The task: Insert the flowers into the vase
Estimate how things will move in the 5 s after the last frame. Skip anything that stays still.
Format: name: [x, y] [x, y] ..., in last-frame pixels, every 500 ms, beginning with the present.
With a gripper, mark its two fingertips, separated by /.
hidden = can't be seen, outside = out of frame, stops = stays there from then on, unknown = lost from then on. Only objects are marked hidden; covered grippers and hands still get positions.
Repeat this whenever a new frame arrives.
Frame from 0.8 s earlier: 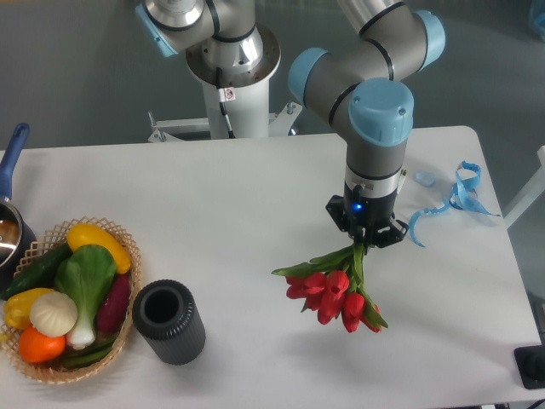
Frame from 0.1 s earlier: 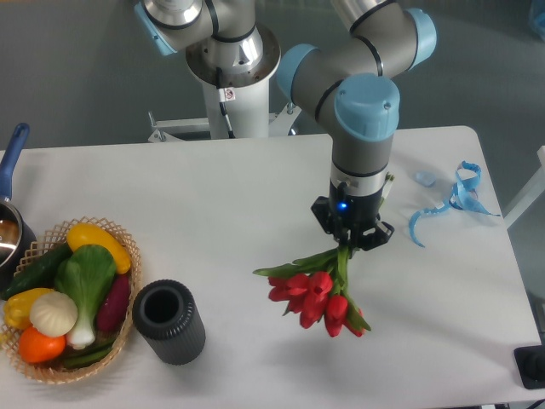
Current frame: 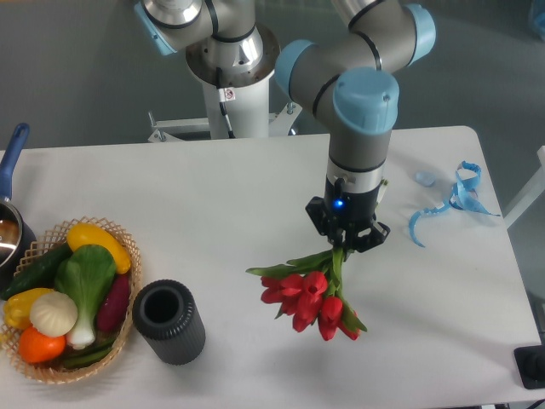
red tulip bouquet: [315, 288] [294, 307] [218, 292] [177, 296] [146, 298] [126, 300] [107, 302] [117, 299] [142, 294] [167, 290] [174, 288]
gripper: [341, 253]/[341, 253] [318, 278]/[318, 278] [231, 286]/[231, 286] [185, 297]/[185, 297] [150, 304]/[150, 304] [106, 313]/[106, 313] [110, 323]/[109, 320] [158, 299]/[155, 294] [163, 305]/[155, 291] [185, 312]/[159, 270] [214, 295]/[180, 250]

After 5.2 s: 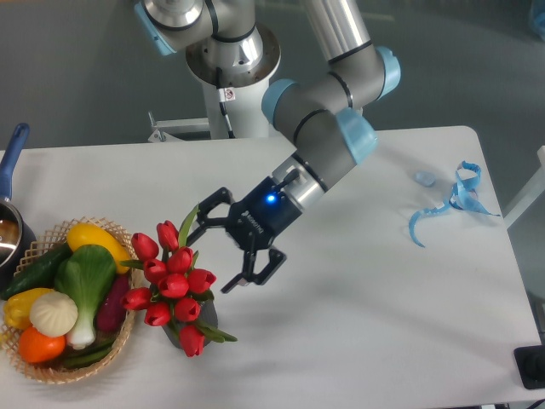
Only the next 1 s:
gripper: [221, 289]/[186, 246] [281, 268]/[238, 232] [348, 268]/[301, 243]

